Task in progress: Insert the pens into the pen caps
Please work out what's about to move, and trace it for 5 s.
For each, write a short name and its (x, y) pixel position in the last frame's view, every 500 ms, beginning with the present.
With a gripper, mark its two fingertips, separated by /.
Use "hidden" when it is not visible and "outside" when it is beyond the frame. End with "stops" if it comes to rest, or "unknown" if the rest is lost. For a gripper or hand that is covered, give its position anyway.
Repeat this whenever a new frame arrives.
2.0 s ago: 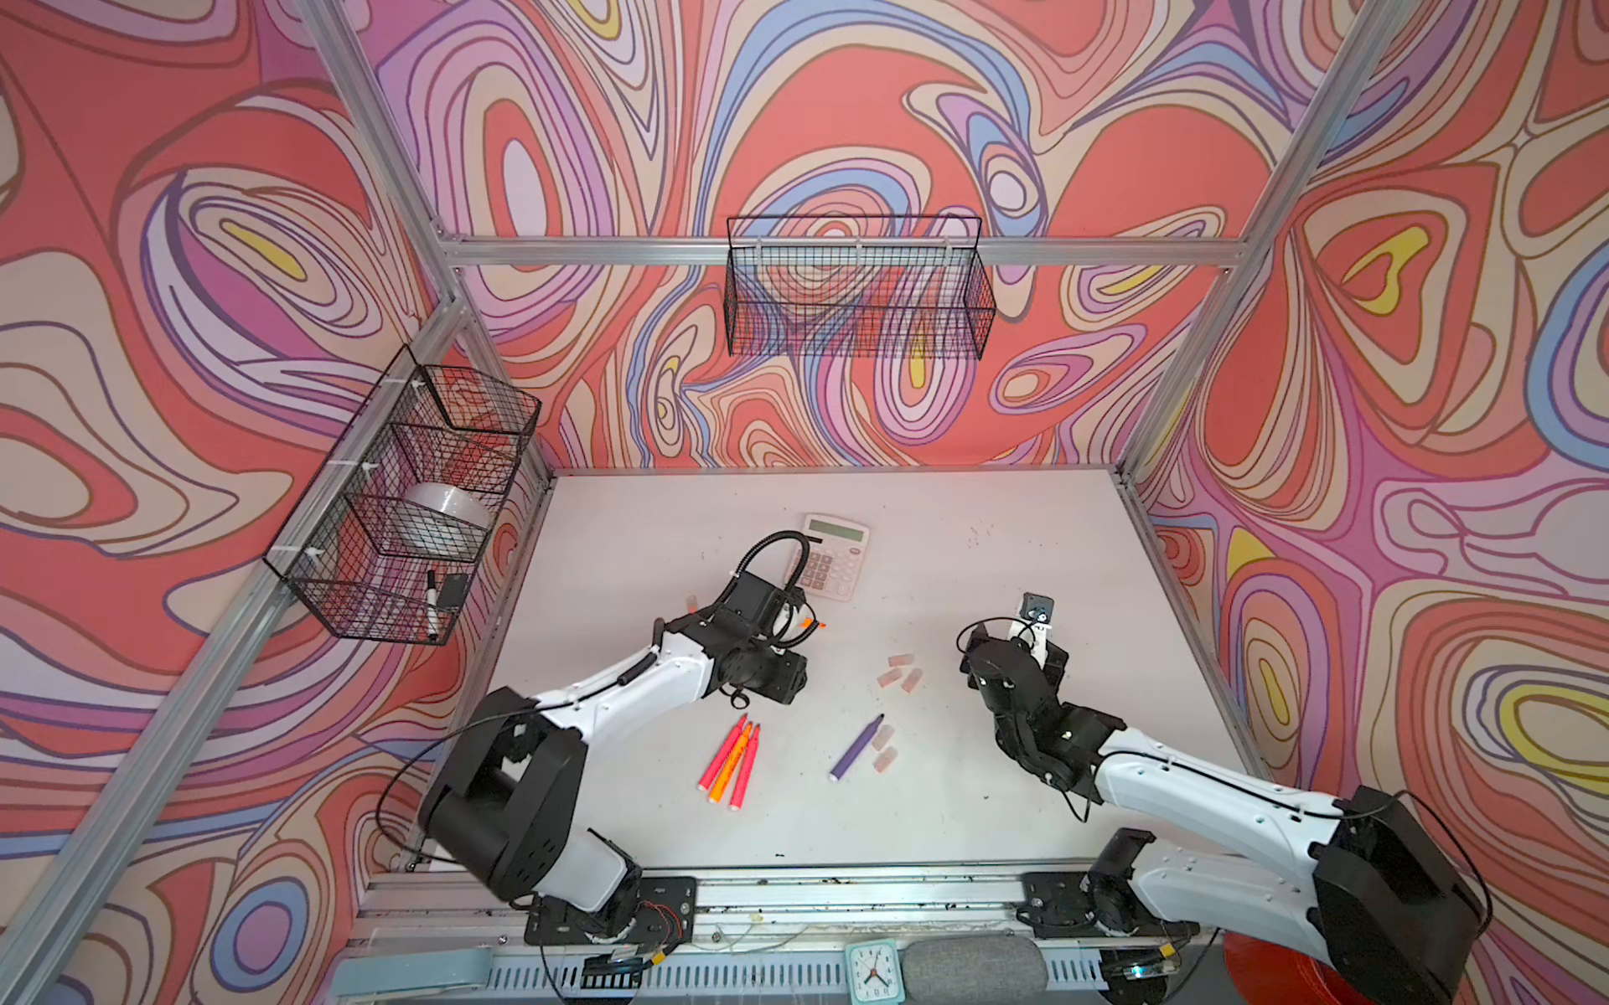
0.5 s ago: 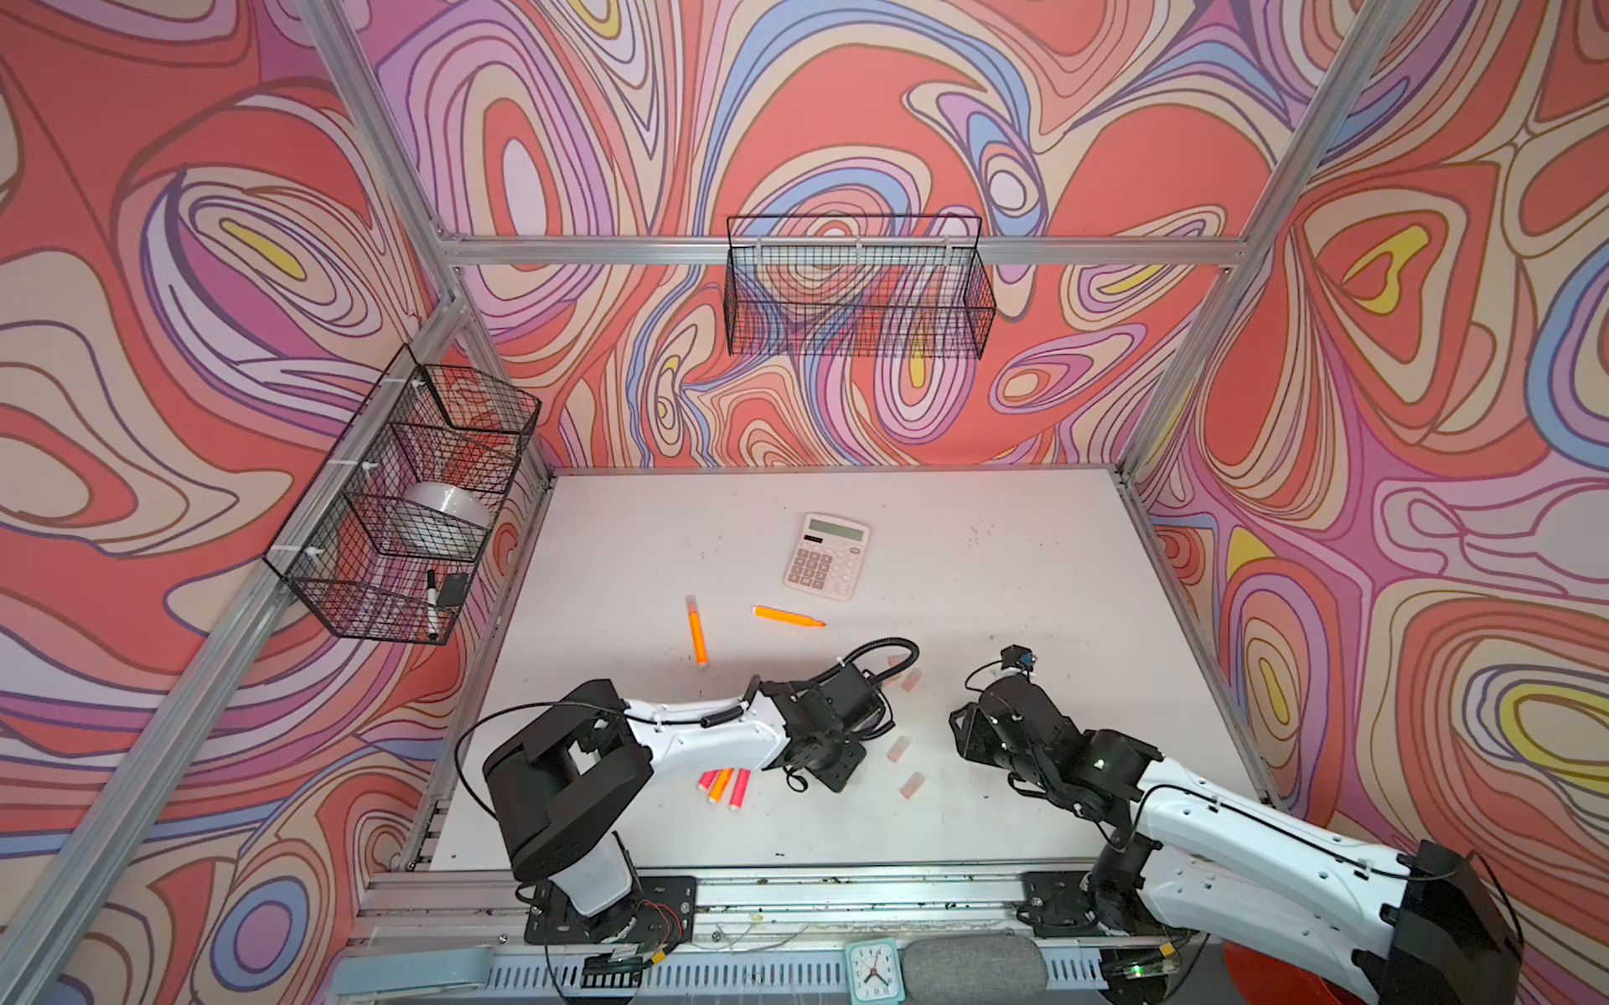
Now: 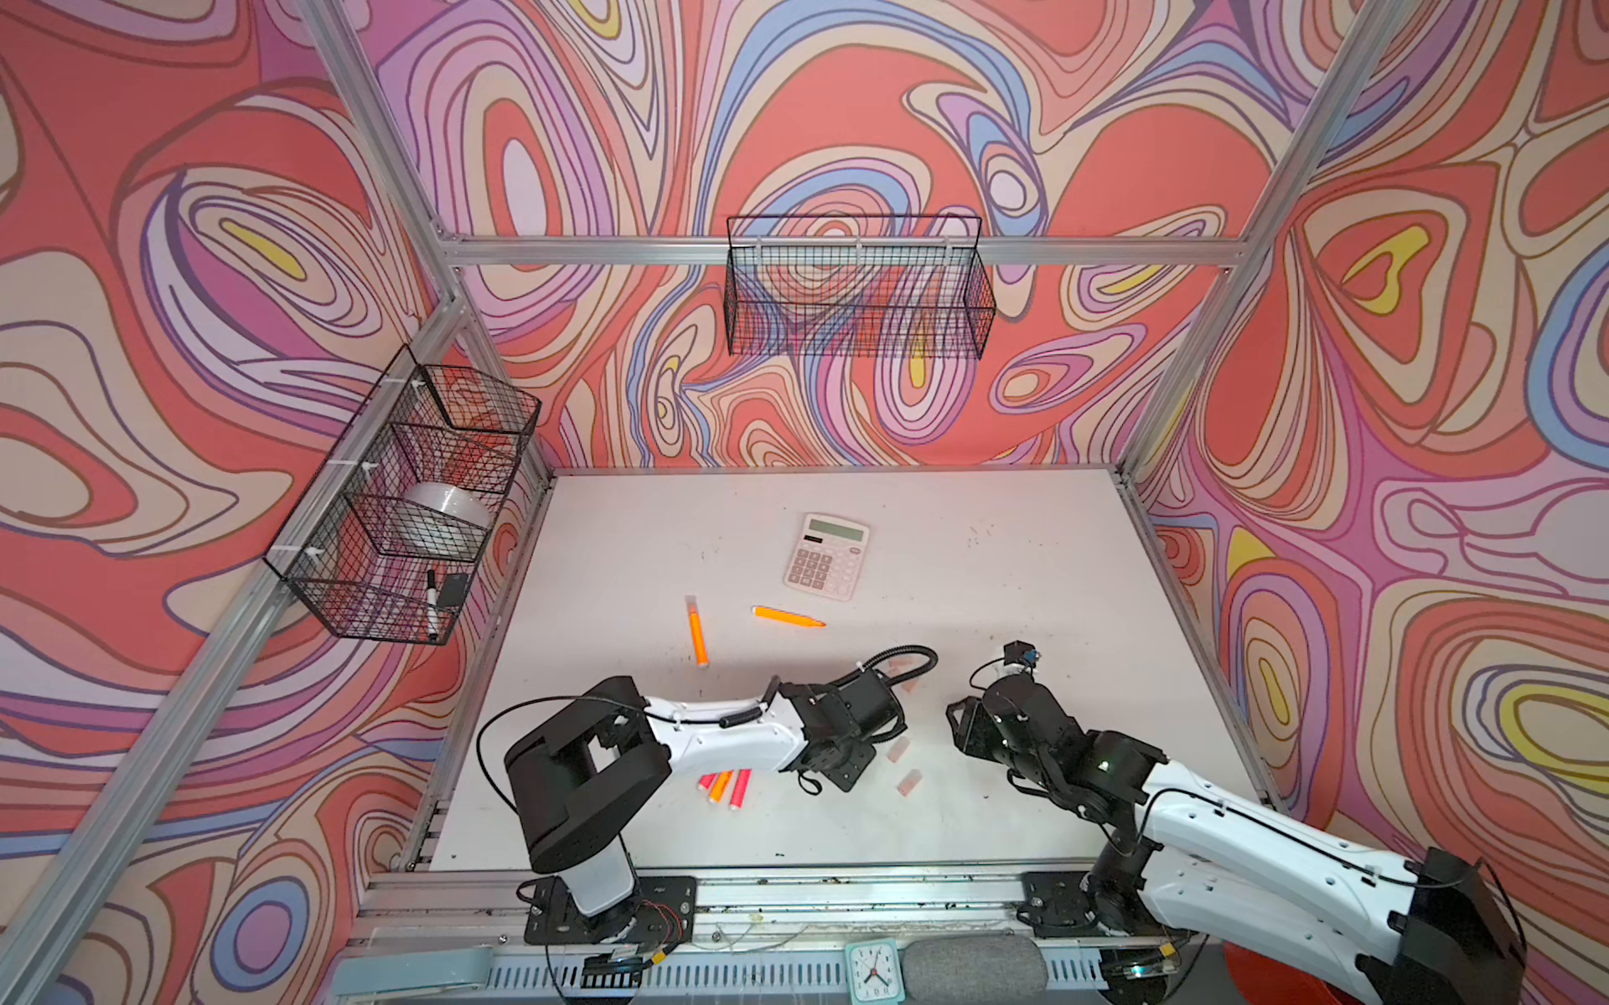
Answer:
purple pen: hidden hidden (842, 608) (854, 618) (861, 623) (864, 623) (865, 621) (863, 621) (848, 623) (818, 621) (814, 629)
robot's left gripper: (840, 751)/(843, 753) (836, 645)/(841, 647) (821, 633)/(826, 636) (851, 636)/(856, 639) (866, 644)/(870, 648) (863, 643)/(872, 652) (863, 643)/(872, 651) (864, 645)/(867, 647) (848, 638)/(855, 643) (809, 635)/(816, 639) (817, 648)/(823, 652)
robot's right gripper: (949, 708)/(973, 714) (929, 625)/(950, 636) (884, 600)/(905, 608) (853, 599)/(875, 603) (865, 598)/(869, 598) (858, 601)/(862, 602) (850, 603)/(854, 604) (850, 604)/(854, 604) (827, 604)/(851, 604) (898, 637)/(926, 640) (897, 764)/(926, 762)

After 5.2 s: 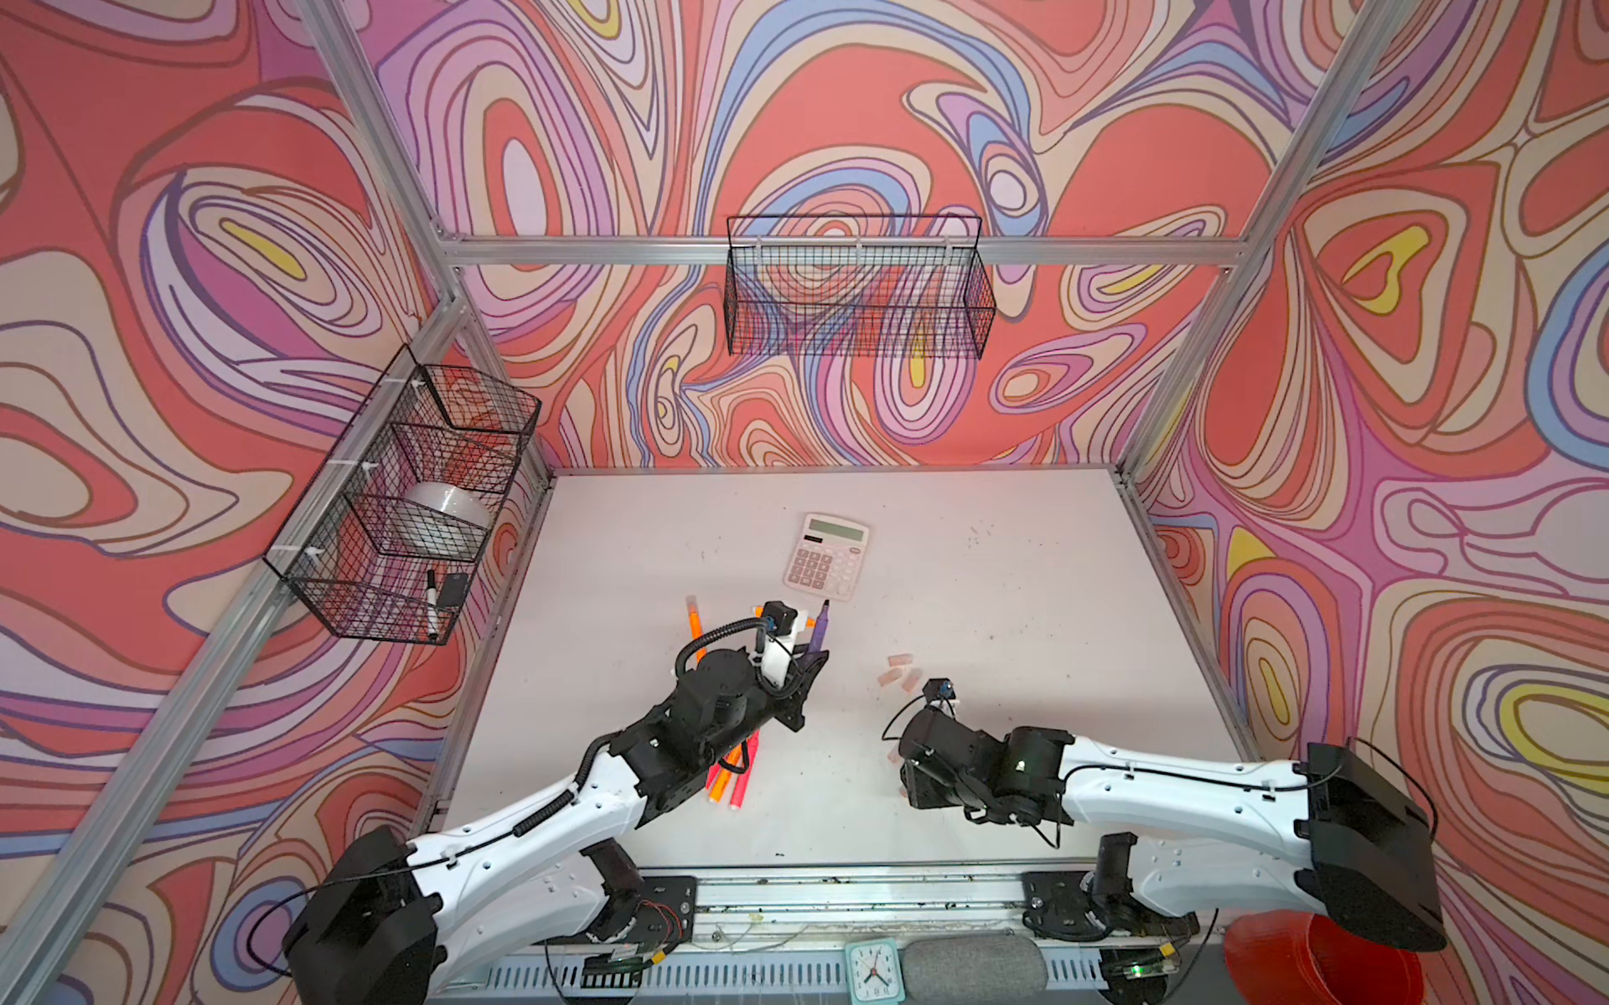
purple pen: (817, 633) (817, 633) (817, 631) (817, 631) (819, 633) (821, 637) (845, 657) (855, 670) stops
robot's left gripper: (818, 648)/(825, 653) (819, 649)/(825, 654) (818, 648)/(825, 652) (819, 648)/(825, 653) (819, 648)/(826, 653) (823, 652)/(830, 657) (849, 674)/(855, 680) stops
robot's right gripper: (902, 774)/(932, 771) (893, 781)/(925, 776) (909, 780)/(933, 776) (914, 777)/(935, 775) (916, 771)/(922, 771) (916, 730)/(922, 730) (899, 626)/(904, 626) (863, 609)/(868, 608) (877, 601)/(882, 600) (870, 606)/(875, 605) (864, 618)/(869, 617)

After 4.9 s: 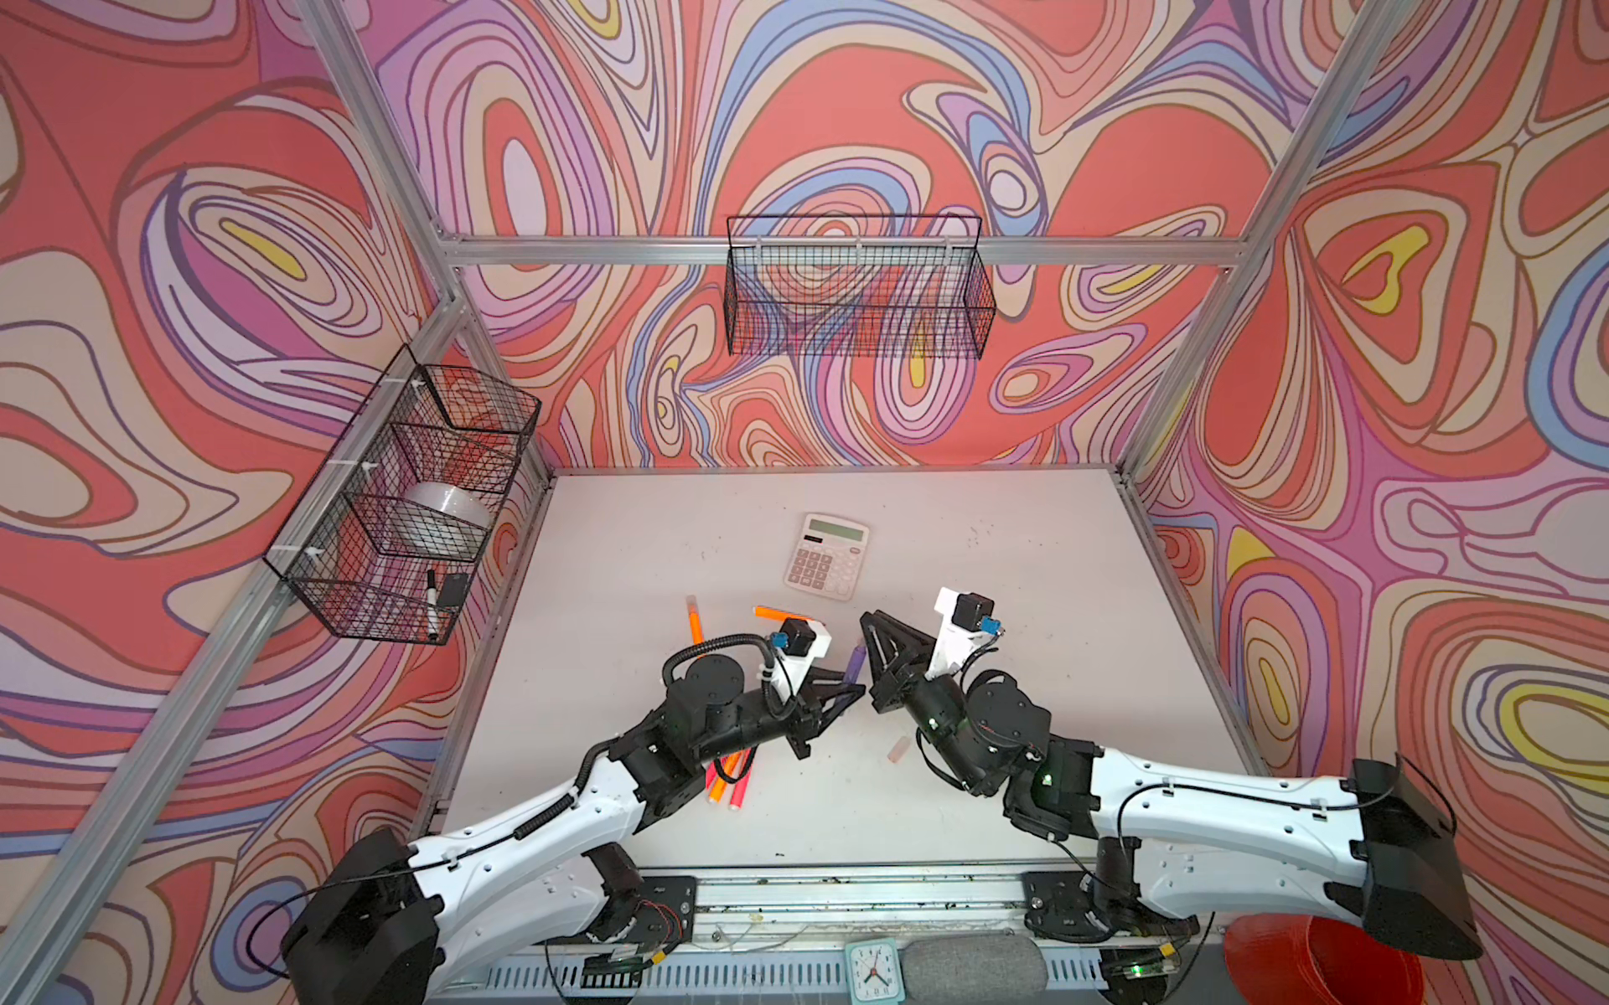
robot's left gripper: (857, 681)/(862, 687) (854, 685)/(859, 692) (854, 680)/(859, 687) (856, 681)/(861, 689) (857, 683)/(862, 691) (859, 685)/(863, 693) (859, 685)/(864, 693) (856, 682)/(860, 690) (859, 667)/(865, 673) (862, 662)/(867, 669) (850, 647)/(855, 654)
robot's right gripper: (866, 615)/(871, 615) (856, 637)/(876, 632) (880, 638)/(916, 626) (858, 612)/(902, 602) (854, 628)/(892, 620) (843, 618)/(875, 610) (843, 621)/(855, 618) (841, 619)/(846, 617) (845, 609)/(850, 608) (856, 612)/(860, 610) (847, 602)/(851, 601)

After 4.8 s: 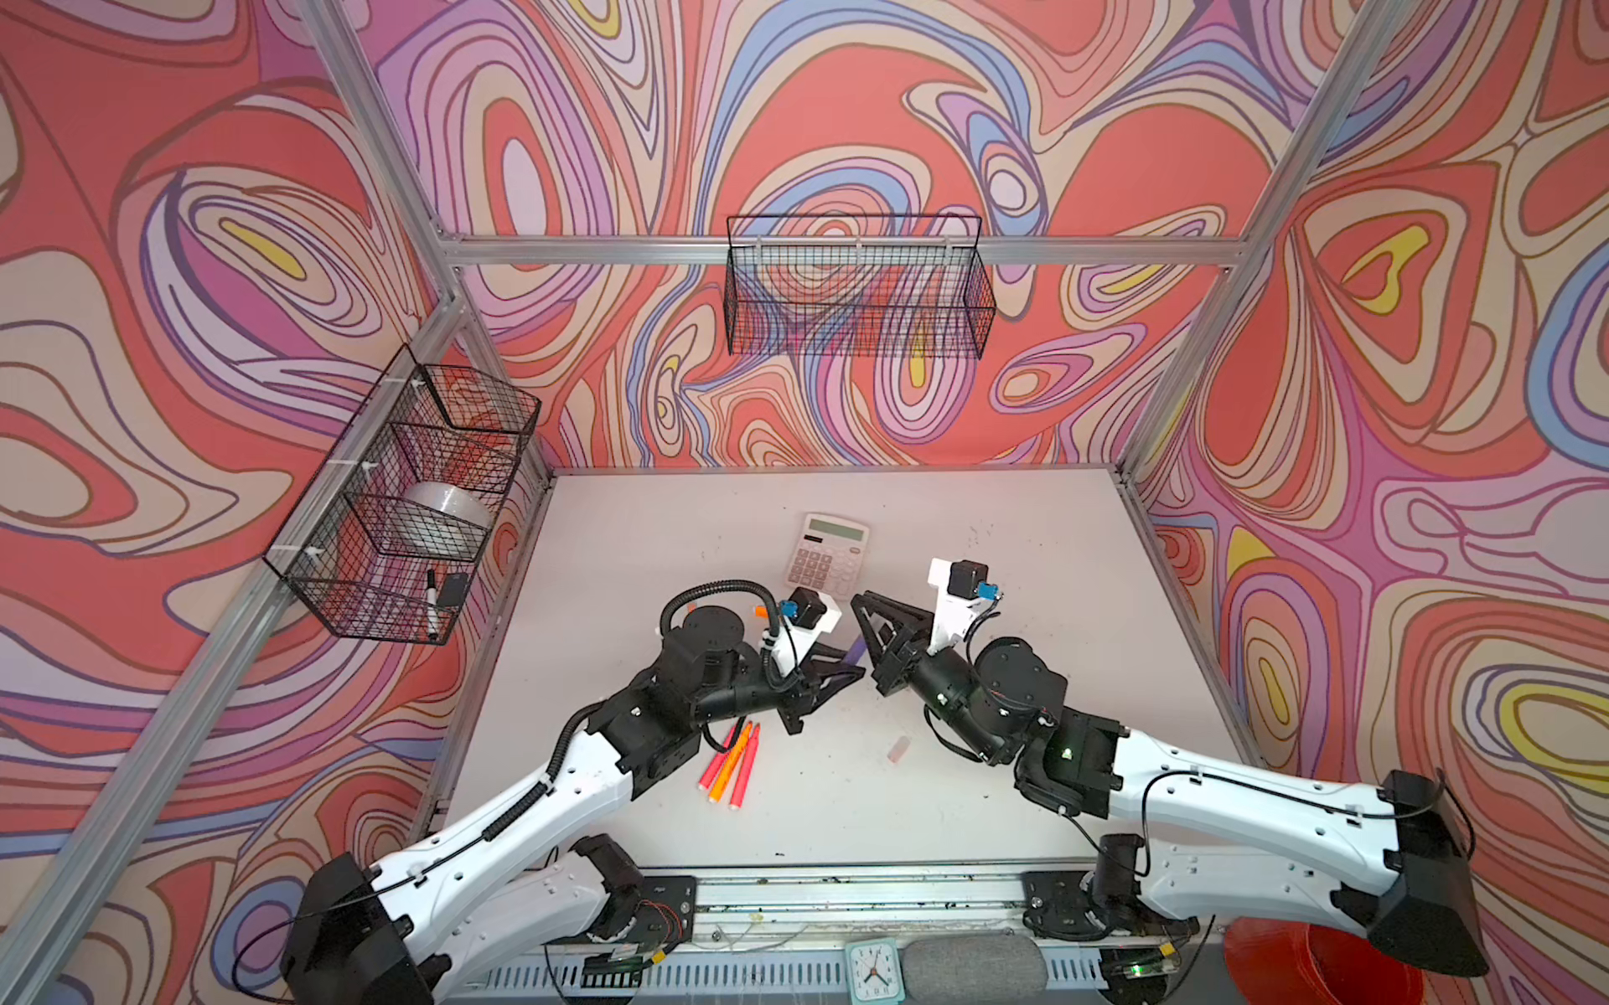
purple pen: (852, 653) (845, 646) (815, 630) (773, 625) hidden hidden hidden hidden (721, 641) stops
translucent pink pen cap: hidden (860, 623) (827, 605) (777, 599) hidden hidden hidden hidden hidden hidden hidden
robot's left gripper: (853, 653)/(858, 661) (844, 643)/(850, 651) (838, 652)/(844, 661) (764, 643)/(772, 645) (755, 634)/(763, 633) (729, 643)/(737, 642) (717, 647)/(725, 645) (710, 645)/(743, 638) (687, 606)/(739, 590) (704, 589)/(758, 581) (762, 591)/(813, 601)
robot's right gripper: (852, 606)/(857, 605) (841, 601)/(846, 599) (841, 604)/(845, 603) (830, 685)/(872, 682) (817, 706)/(862, 711) (817, 705)/(861, 708) (812, 709)/(865, 709) (833, 678)/(886, 680) (863, 600)/(916, 609) (966, 578)/(1030, 588) (1008, 618)/(1071, 637)

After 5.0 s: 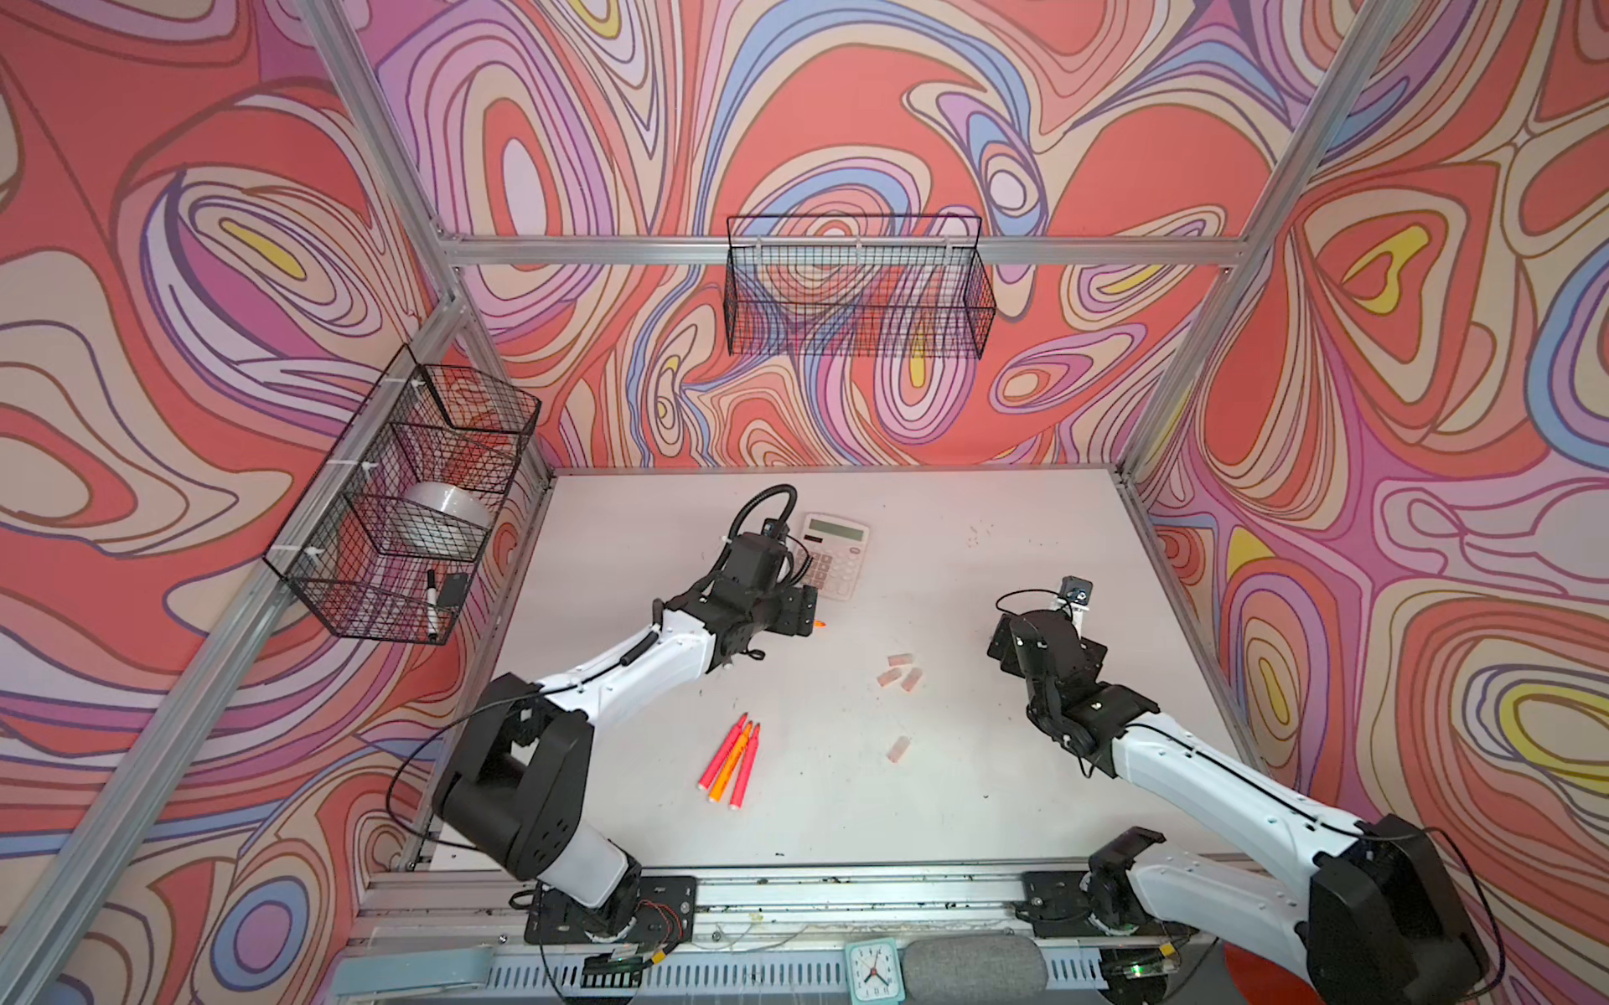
robot's left gripper: (762, 591)/(813, 601) (776, 608)/(827, 623) (768, 605)/(819, 618) (774, 602)/(825, 616) (765, 628)/(807, 638) (776, 626)/(798, 633) (782, 626)/(789, 629) (780, 630)/(788, 633) (786, 616)/(793, 619) (777, 592)/(785, 594) (796, 629)/(802, 634)
robot's right gripper: (1008, 617)/(1071, 637) (1002, 616)/(1063, 635) (1000, 618)/(1060, 636) (999, 619)/(1058, 636) (999, 619)/(1058, 636) (999, 618)/(1058, 636) (999, 618)/(1058, 635) (1000, 617)/(1058, 634) (1002, 618)/(1060, 635) (974, 618)/(1023, 628) (830, 595)/(868, 590)

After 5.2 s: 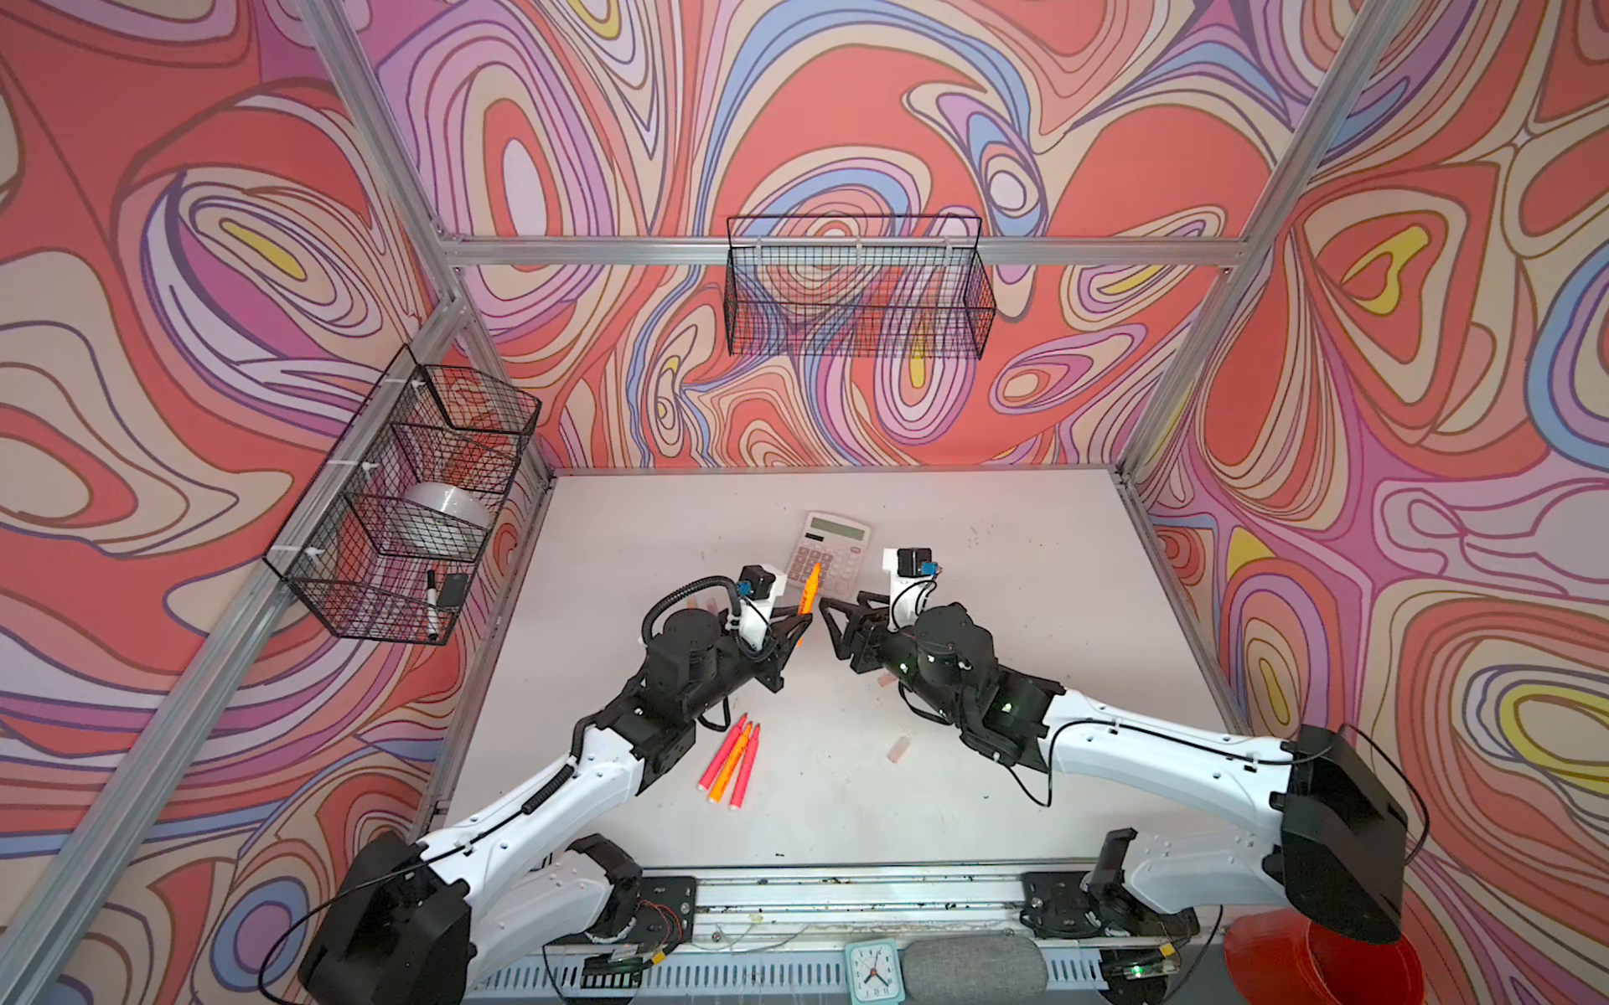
robot's right gripper: (821, 600)/(856, 595) (812, 599)/(836, 594) (818, 594)/(826, 592) (818, 597)/(824, 596) (814, 601)/(820, 600) (812, 603)/(819, 602) (853, 632)/(888, 629) (874, 740)/(905, 739) (879, 757)/(912, 758) (872, 746)/(896, 745) (886, 743)/(902, 743)

